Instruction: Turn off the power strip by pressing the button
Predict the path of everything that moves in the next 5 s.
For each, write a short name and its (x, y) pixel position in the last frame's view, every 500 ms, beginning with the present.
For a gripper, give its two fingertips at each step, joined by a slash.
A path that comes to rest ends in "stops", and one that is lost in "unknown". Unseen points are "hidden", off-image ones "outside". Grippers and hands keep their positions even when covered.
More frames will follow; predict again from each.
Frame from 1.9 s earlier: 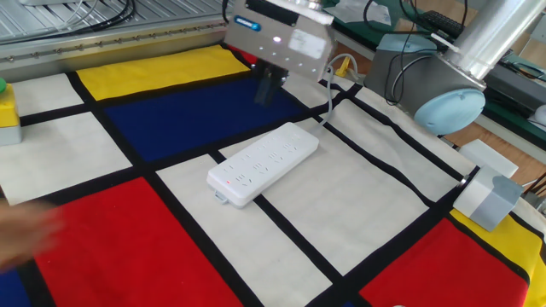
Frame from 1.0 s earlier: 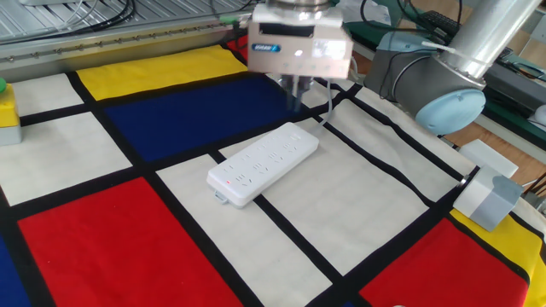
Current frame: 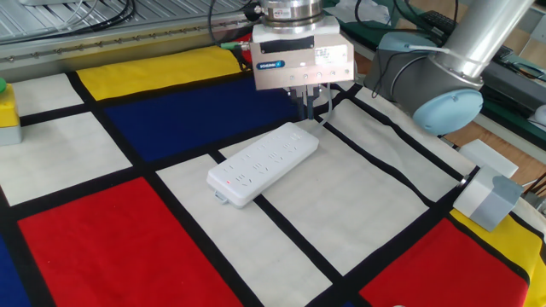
gripper: (310, 120)/(306, 120) (303, 129)/(298, 130) (300, 128)/(295, 129) (303, 122)/(300, 123) (296, 119)/(293, 120) (306, 120)/(303, 121) (272, 113)/(268, 114) (287, 115)/(284, 116) (292, 121)/(289, 122) (300, 132)/(297, 134) (302, 132)/(299, 133)

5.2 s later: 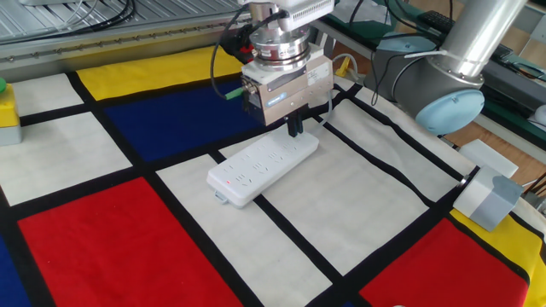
gripper: (299, 135)/(296, 137) (302, 134)/(299, 136) (302, 135)/(300, 137) (302, 136)/(299, 138) (302, 136)/(299, 138) (304, 136)/(301, 138) (302, 137)/(299, 139) (303, 133)/(300, 135) (305, 130)/(302, 131) (262, 142)/(258, 141) (228, 132)/(224, 130)

